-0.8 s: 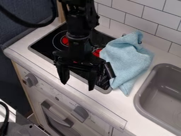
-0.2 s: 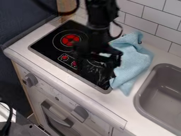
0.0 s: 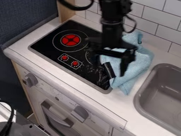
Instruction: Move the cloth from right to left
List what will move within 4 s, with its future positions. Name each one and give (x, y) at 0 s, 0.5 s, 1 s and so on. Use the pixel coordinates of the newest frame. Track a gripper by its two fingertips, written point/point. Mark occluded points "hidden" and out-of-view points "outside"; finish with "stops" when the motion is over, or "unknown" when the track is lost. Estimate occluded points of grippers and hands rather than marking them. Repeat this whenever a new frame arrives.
light blue cloth: (127, 61) (127, 61) (127, 62) (109, 60) (93, 57) (80, 53) (66, 49) (66, 48) (66, 47)
black robot gripper: (95, 68)/(122, 76) (117, 65)/(142, 71) (124, 74)/(146, 80) (103, 70)/(125, 75) (86, 65)/(107, 69) (72, 57)/(92, 61) (58, 50)/(78, 53) (69, 43)/(91, 48) (79, 36)/(104, 42)

